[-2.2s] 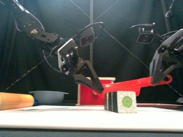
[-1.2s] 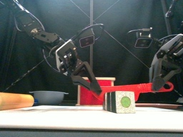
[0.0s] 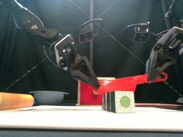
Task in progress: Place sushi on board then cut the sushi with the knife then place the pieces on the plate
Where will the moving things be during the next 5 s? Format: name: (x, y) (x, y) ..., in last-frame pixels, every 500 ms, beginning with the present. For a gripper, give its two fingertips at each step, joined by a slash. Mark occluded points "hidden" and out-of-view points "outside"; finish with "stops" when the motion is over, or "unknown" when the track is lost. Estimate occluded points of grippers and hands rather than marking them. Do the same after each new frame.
red plastic knife: (127, 84) (128, 77) (129, 75) (130, 78) (130, 81) (130, 82) (130, 87) (130, 92) (130, 97) (131, 94) (130, 83)
left gripper: (98, 88)/(97, 88) (98, 81)/(97, 80) (99, 79)/(97, 78) (99, 81)/(97, 80) (98, 84)/(97, 83) (98, 86)/(96, 85) (98, 90)/(96, 89) (97, 95)/(95, 94) (96, 100)/(94, 99) (97, 98)/(95, 96) (98, 89)/(96, 88)
right gripper: (150, 81)/(148, 81) (150, 75)/(148, 75) (154, 72)/(151, 72) (155, 76)/(152, 76) (155, 79)/(152, 79) (155, 81)/(153, 80) (156, 86)/(153, 85) (156, 91)/(154, 90) (158, 96)/(155, 94) (159, 92)/(156, 91) (158, 79)/(155, 78)

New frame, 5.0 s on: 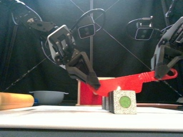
red plastic knife: (130, 83) (131, 78) (133, 75) (136, 76) (136, 79) (137, 84) (137, 93) (137, 95) (138, 90) (140, 77) (144, 68)
left gripper: (98, 89)/(96, 88) (98, 83)/(97, 83) (98, 79)/(97, 79) (98, 78)/(97, 78) (98, 81)/(96, 80) (98, 86)/(96, 85) (96, 94)/(94, 93) (94, 97)/(92, 95) (94, 92)/(92, 91) (97, 78)/(95, 77) (106, 67)/(104, 66)
right gripper: (158, 79)/(155, 78) (158, 74)/(156, 73) (161, 72)/(158, 72) (165, 76)/(162, 76) (166, 79)/(162, 78) (166, 83)/(163, 83) (168, 93)/(165, 92) (169, 94)/(166, 92) (170, 88)/(167, 87) (173, 76)/(169, 76) (177, 70)/(174, 70)

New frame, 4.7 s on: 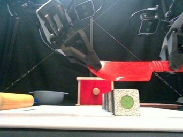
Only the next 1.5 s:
red plastic knife: (140, 70) (147, 67) (145, 61) (138, 55)
left gripper: (99, 70)/(97, 70) (111, 64)/(109, 64) (121, 59)/(119, 58) (126, 55)/(124, 55)
right gripper: (174, 70)/(170, 70) (180, 70)/(176, 70) (173, 65)/(170, 65) (160, 58)/(157, 59)

